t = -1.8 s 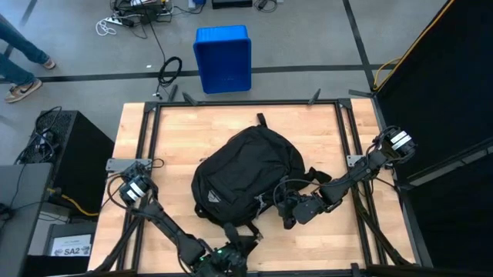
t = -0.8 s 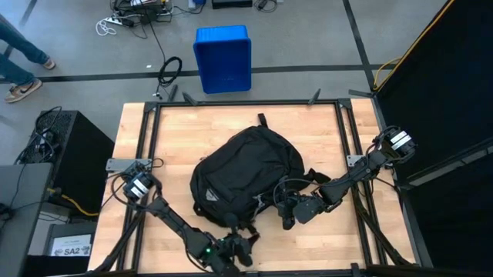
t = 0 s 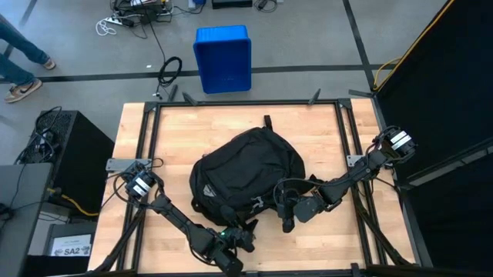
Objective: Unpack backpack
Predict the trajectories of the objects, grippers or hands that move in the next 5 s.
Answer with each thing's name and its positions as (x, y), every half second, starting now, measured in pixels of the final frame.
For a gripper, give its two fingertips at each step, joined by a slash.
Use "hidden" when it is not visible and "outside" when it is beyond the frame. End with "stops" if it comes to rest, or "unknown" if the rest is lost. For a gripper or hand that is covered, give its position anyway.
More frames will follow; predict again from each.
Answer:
black backpack: (247, 176) (247, 176) (248, 176) (250, 176) (251, 175) (252, 172) (252, 172) (253, 172) (253, 178) (254, 181) (256, 180)
robot's left gripper: (252, 208)/(257, 217) (254, 207)/(257, 212) (256, 210)/(256, 210) (253, 219)/(253, 219) (243, 223)/(243, 223) (221, 221)/(221, 221) (223, 221)/(223, 221) (242, 224)/(242, 224) (257, 226)/(257, 226) (263, 228)/(263, 228) (251, 230)/(251, 230)
robot's right gripper: (264, 205)/(264, 205) (264, 205)/(264, 205) (264, 205)/(264, 205) (267, 202)/(267, 202) (270, 200)/(270, 200) (276, 194)/(276, 194) (275, 200)/(274, 194) (257, 229)/(256, 221) (249, 223)/(248, 214) (248, 223)/(247, 213) (256, 215)/(256, 215)

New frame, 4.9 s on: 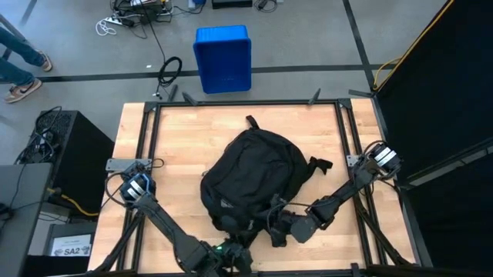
black backpack: (255, 180) (262, 179) (270, 178) (273, 178) (273, 177) (276, 172) (280, 169) (280, 183) (273, 184) (269, 185) (259, 183)
robot's left gripper: (258, 231)/(258, 231) (230, 224)/(230, 224) (222, 218)/(222, 218) (227, 215)/(227, 215) (239, 217)/(239, 217) (240, 219)/(240, 219) (235, 214)/(235, 214) (220, 209)/(220, 209) (224, 212)/(224, 212) (233, 231)/(233, 231) (253, 248)/(253, 248)
robot's right gripper: (252, 217)/(252, 217) (271, 221)/(271, 221) (285, 213)/(285, 213) (282, 225)/(282, 218) (252, 236)/(251, 225) (247, 214)/(247, 206) (257, 212)/(257, 212) (291, 248)/(291, 248) (287, 237)/(287, 237) (301, 190)/(301, 190) (297, 169)/(297, 169)

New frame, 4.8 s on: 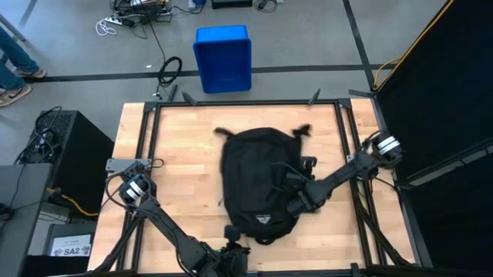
black backpack: (262, 183) (256, 184) (254, 184) (252, 183) (255, 181) (260, 179) (264, 180) (263, 175) (255, 162) (248, 154) (244, 155)
robot's left gripper: (249, 251)/(249, 251) (264, 240)/(264, 240) (275, 235)/(275, 235) (283, 240)/(283, 240) (280, 245)/(280, 245) (251, 229)/(251, 229) (223, 218)/(223, 218) (211, 212)/(211, 212) (223, 217)/(223, 217) (229, 225)/(229, 225) (237, 226)/(237, 226)
robot's right gripper: (298, 168)/(298, 168) (296, 198)/(296, 197) (284, 242)/(283, 236) (273, 231)/(272, 220) (271, 221)/(271, 220) (292, 216)/(292, 216) (298, 213)/(298, 213) (298, 212)/(298, 212) (283, 193)/(283, 193) (259, 195)/(259, 195) (261, 211)/(259, 203)

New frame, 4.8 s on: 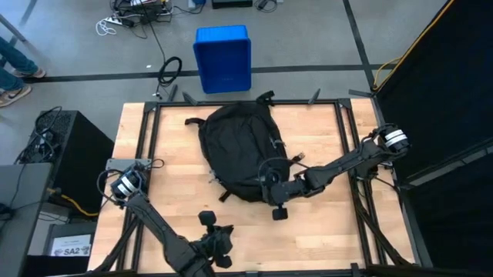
black backpack: (243, 151) (246, 161) stops
robot's left gripper: (233, 226)/(233, 226) (250, 241)/(250, 241) (259, 249)/(259, 249) (265, 240)/(265, 240) (273, 204)/(273, 204) (233, 162)/(233, 162) (207, 150)/(207, 150) (202, 138)/(202, 138) (188, 136)/(188, 136) (195, 142)/(195, 142) (202, 147)/(202, 147)
robot's right gripper: (261, 198)/(261, 195) (262, 230)/(257, 215) (269, 243)/(262, 228) (275, 229)/(272, 218) (273, 218)/(273, 217) (286, 183)/(286, 183) (324, 152)/(324, 152) (341, 150)/(341, 150) (332, 150)/(332, 150) (315, 155)/(315, 155) (309, 150)/(309, 150)

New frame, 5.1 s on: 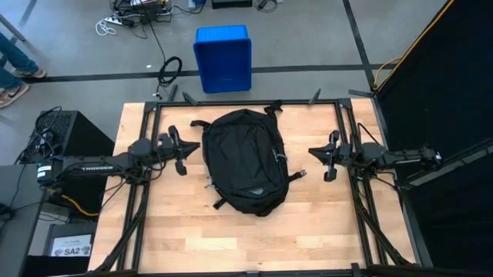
robot's left gripper: (201, 145)/(201, 145) (196, 139)/(196, 139) (178, 126)/(178, 126) (184, 132)/(184, 132) (189, 139)/(189, 139) stops

